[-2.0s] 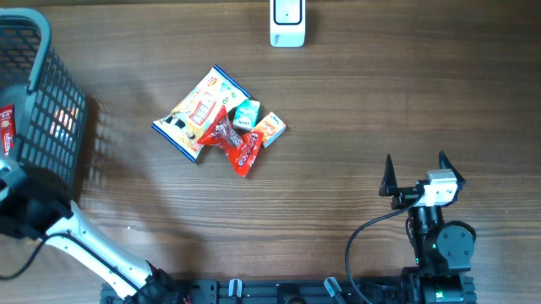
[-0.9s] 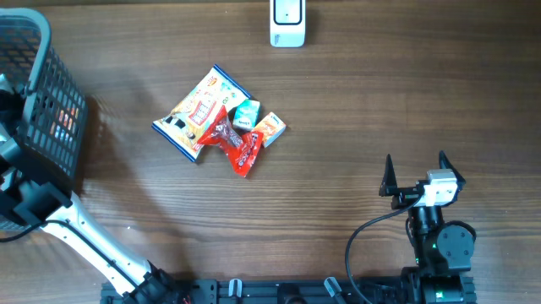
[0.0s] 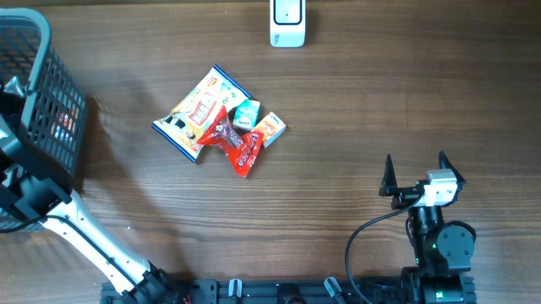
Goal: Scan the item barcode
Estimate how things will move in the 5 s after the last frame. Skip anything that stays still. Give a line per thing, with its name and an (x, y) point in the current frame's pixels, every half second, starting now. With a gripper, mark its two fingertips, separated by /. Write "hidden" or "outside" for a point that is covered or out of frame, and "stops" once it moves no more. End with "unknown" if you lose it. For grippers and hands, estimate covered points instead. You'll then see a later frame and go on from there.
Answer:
robot's left gripper: (49, 132)/(71, 112) (59, 126)/(65, 121) (55, 130)/(55, 130) (43, 147)/(66, 116) (57, 129)/(76, 110) (58, 129)/(63, 125) (56, 126)/(56, 126) (2, 98)/(2, 97) (11, 124)/(40, 93) (38, 119)/(68, 96) (40, 121)/(70, 101)

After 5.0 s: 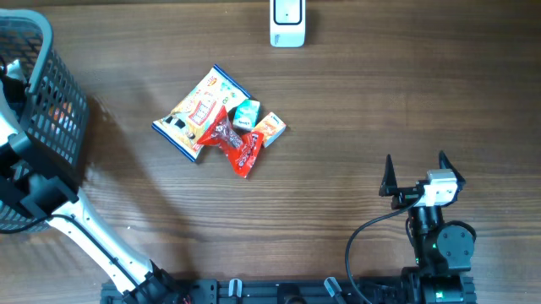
small orange tissue pack: (63, 116) (64, 121) (61, 122) (52, 120) (18, 61) (138, 52) (253, 89) (277, 97) stops
robot's left gripper: (40, 121)/(70, 101) (49, 129)/(78, 110) (58, 124)/(65, 120) (53, 120)/(53, 120) outside (137, 52)/(137, 52) (234, 105)/(238, 103) (202, 97)/(231, 87) (10, 21)/outside outside outside/(8, 94)

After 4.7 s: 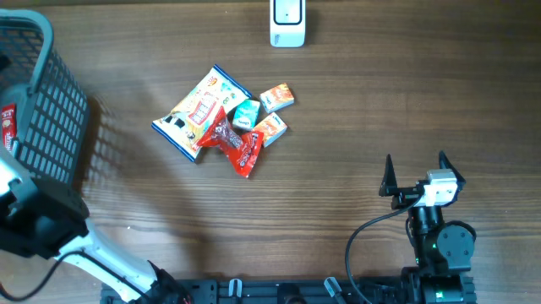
long red stick sachet: (9, 133) (9, 133) (9, 133) (9, 133) (9, 133) (9, 133) (8, 132) (8, 131) (7, 129) (10, 124) (13, 120)
robot's left gripper: outside outside/(11, 119) outside/(29, 130) outside/(31, 132) (9, 151)/(43, 145) (2, 151)/(37, 145) outside/(33, 138) outside/(27, 145) outside/(29, 150) (8, 149)/(15, 148) (17, 148)/(17, 148)

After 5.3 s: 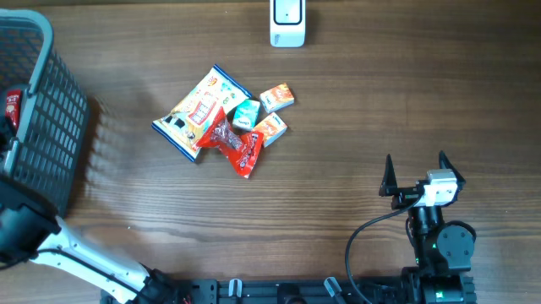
long red stick sachet: (12, 120) (12, 120) (12, 120) (15, 120) (18, 122) (23, 123) (5, 104) (32, 56) (104, 56) (198, 90) (250, 107)
robot's left gripper: (18, 133)/(18, 133) outside/(15, 110) outside/(31, 113) (3, 122)/(43, 113) (24, 125)/(24, 125) (32, 126)/(32, 126) outside outside (150, 51)/(151, 51) (224, 99)/(224, 99) (226, 110)/(251, 104)

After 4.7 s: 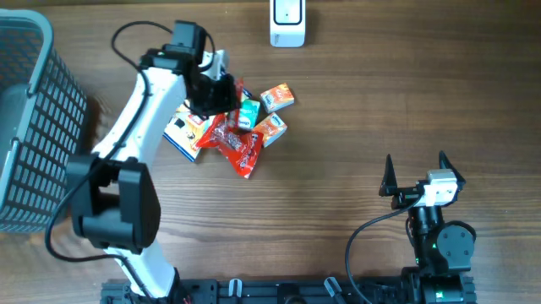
long red stick sachet: (236, 104) (259, 109) (269, 111) stops
robot's left gripper: (232, 108)/(241, 106) (214, 110)/(240, 102) (129, 85)/(167, 65) (12, 129)/(59, 91) (28, 118)/(61, 78) (60, 97)/(94, 67) (118, 90)/(156, 76) (126, 101)/(165, 82) (127, 105)/(169, 86) (130, 117)/(170, 98) (130, 118)/(170, 99)
robot's right gripper: (390, 155)/(438, 152) (390, 155)/(438, 152) (390, 155)/(438, 152) (390, 155)/(438, 152) (390, 155)/(438, 152) (379, 157)/(424, 149) (367, 175)/(409, 142) (342, 101)/(368, 80) (285, 120)/(320, 110) (263, 110)/(286, 99) (263, 111)/(276, 104)

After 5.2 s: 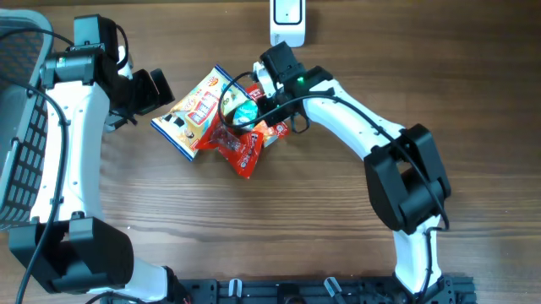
long red stick sachet: (269, 111) (268, 111) (267, 110) (270, 107) (283, 90) (301, 71) (316, 55) (316, 54) (315, 50) (310, 35) (304, 20)
robot's right gripper: (262, 114)/(275, 107) (259, 114)/(272, 107) (265, 117)/(267, 116) (270, 114)/(271, 113) (280, 97)/(281, 97) (309, 67)/(308, 67) (312, 62)/(312, 62) (312, 61)/(312, 61) (309, 59)/(309, 60) (292, 44)/(292, 44) (288, 40)/(289, 40)

